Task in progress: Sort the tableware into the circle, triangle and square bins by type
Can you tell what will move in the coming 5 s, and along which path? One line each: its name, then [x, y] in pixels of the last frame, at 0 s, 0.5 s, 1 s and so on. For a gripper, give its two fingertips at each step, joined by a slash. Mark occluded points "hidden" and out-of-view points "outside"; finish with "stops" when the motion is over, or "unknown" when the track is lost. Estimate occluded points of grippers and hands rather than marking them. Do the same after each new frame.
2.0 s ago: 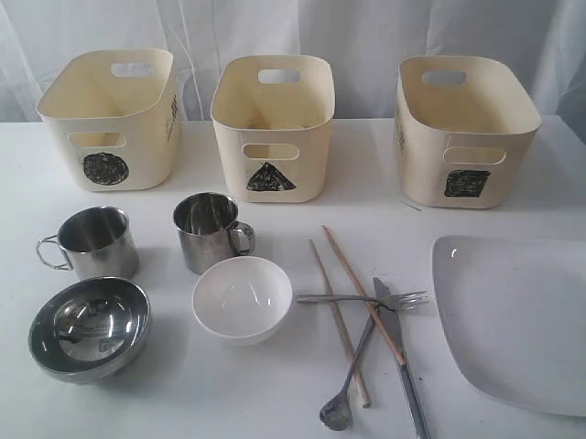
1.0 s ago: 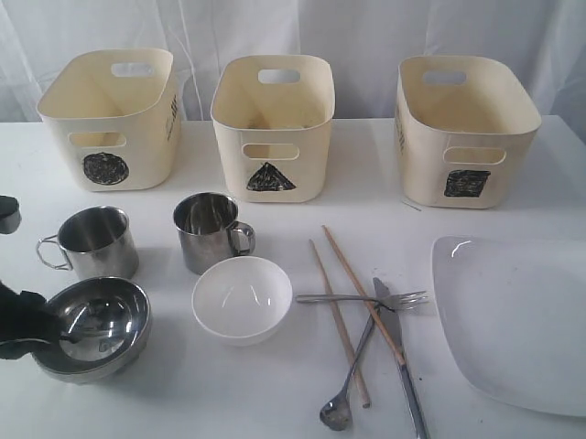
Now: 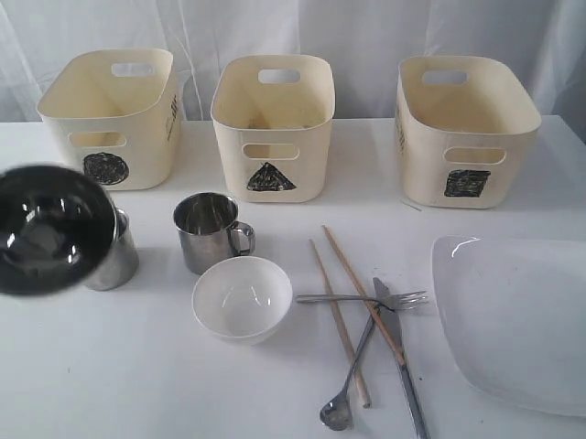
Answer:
steel bowl: [48, 230] [74, 101] [90, 81] [101, 134] [103, 145] stops
steel mug with wire handle: [96, 248] [96, 248] [96, 248] [96, 248] [96, 248] [96, 248] [69, 114] [68, 44] [97, 95] [104, 122] [104, 122]
robot's left gripper: outside/[17, 153] outside [63, 3]/[85, 4] [54, 14]/[87, 18] [49, 122]/[82, 127] [78, 167]/[109, 171] [81, 116]/[92, 118] outside [87, 23]/[107, 24] outside [110, 78]/[143, 81]

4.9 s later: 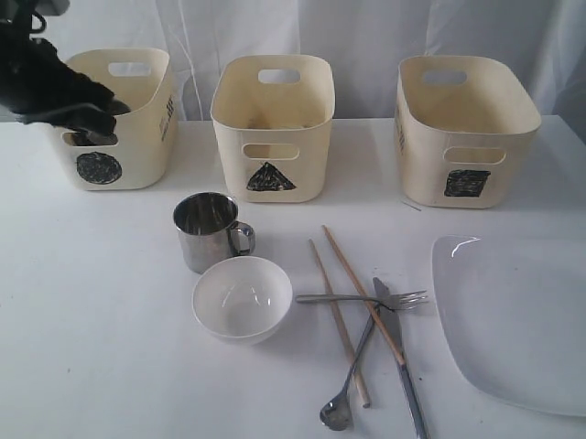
steel mug with flat handle: [211, 233] [211, 233] [210, 232] [187, 189] [100, 36] [114, 91] stops
white bowl: [242, 300] [242, 300] [241, 307] [241, 314] [241, 315] [241, 315] [241, 315] [241, 315] [241, 315] [239, 314] [186, 231]
robot's left gripper: [91, 62]/[122, 63] [165, 122]/[203, 126] [196, 152]/[232, 157] [198, 107]/[206, 109] outside outside outside [147, 98]/[173, 105] [168, 174]/[211, 181] [209, 244]/[249, 255] [200, 203]/[205, 206]

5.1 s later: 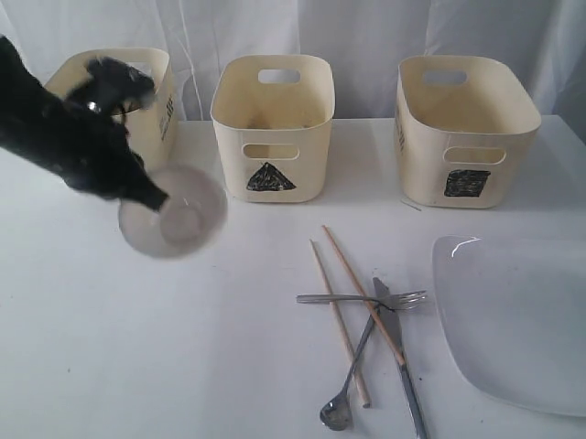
steel mug with flat handle: [118, 91] [118, 91] [126, 88] [130, 87] stops
white bowl: [172, 210] [78, 61] [81, 57] [77, 87] [71, 97] stops
robot's left gripper: [172, 138]/[178, 141] outside outside outside outside outside/[2, 11] outside outside stops

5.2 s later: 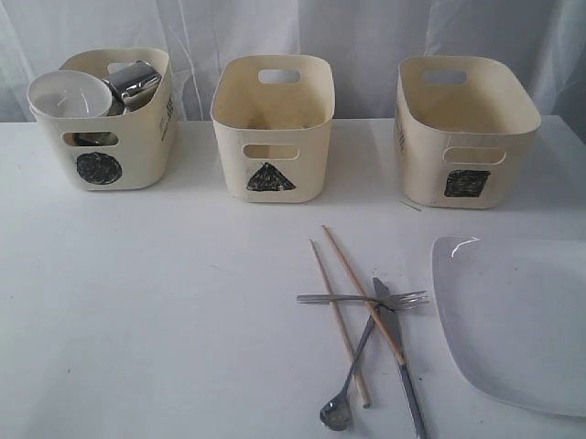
steel fork: [364, 299] [364, 299] [364, 299] [364, 299] [364, 299] [364, 299] [364, 299] [364, 299] [364, 299] [362, 297] [349, 280]
wooden chopstick: [363, 294] [363, 294] [363, 294] [363, 294] [363, 294] [363, 294] [363, 294] [363, 294] [363, 294] [366, 296] [374, 307]
robot's right gripper: outside outside outside [535, 279]/[538, 277] [390, 275]/[413, 226] [352, 304]/[364, 266] [352, 309]/[355, 269] [349, 319]/[350, 282] [343, 305]/[343, 269] [350, 314]/[350, 279] [323, 292]/[324, 287]

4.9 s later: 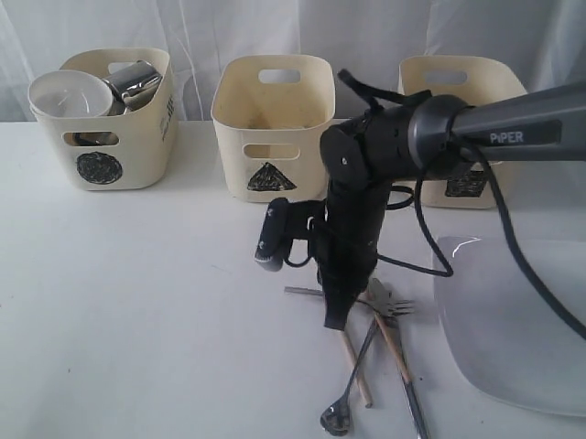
steel fork: [353, 299] [334, 205] [316, 112] [295, 85] [273, 102] stops
wooden chopstick: [374, 307] [374, 307] [374, 307] [374, 307] [374, 307] [374, 307] [374, 307] [380, 304] [338, 211] [356, 82] [313, 70]
steel table knife: [402, 360] [402, 360] [402, 360] [402, 360] [402, 360] [402, 360] [402, 360] [419, 360] stops
robot's right gripper: [339, 301]/[340, 296] [272, 165]/[277, 163] [330, 64]/[335, 66] [293, 57]/[297, 58] [275, 74]/[302, 75] [344, 221]/[368, 204] [343, 280]/[366, 261] [346, 278]/[350, 275] [324, 177]/[329, 177] [385, 22]/[389, 26] [333, 16]/[337, 18]

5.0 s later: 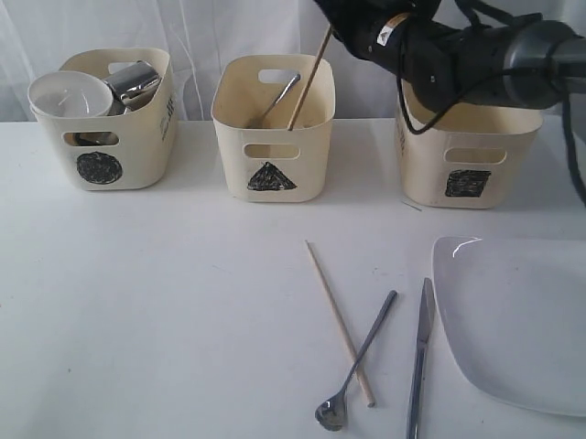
wooden chopstick: [313, 70] [297, 69] [295, 101] [274, 106] [261, 107] stops
long steel spoon: [354, 366] [354, 366] [354, 366] [354, 366] [354, 366] [354, 366] [354, 366] [354, 365] [347, 337] [321, 220] [325, 187]
robot's right gripper: [333, 16]/[337, 18] [312, 16]/[317, 18] [312, 51]/[330, 59] [317, 217]/[336, 209] [338, 317]/[361, 305] [365, 328]/[393, 336] [352, 316]/[378, 327] [355, 332]/[380, 342] [352, 323]/[358, 326] [339, 159]/[343, 163] [344, 32]/[345, 32]

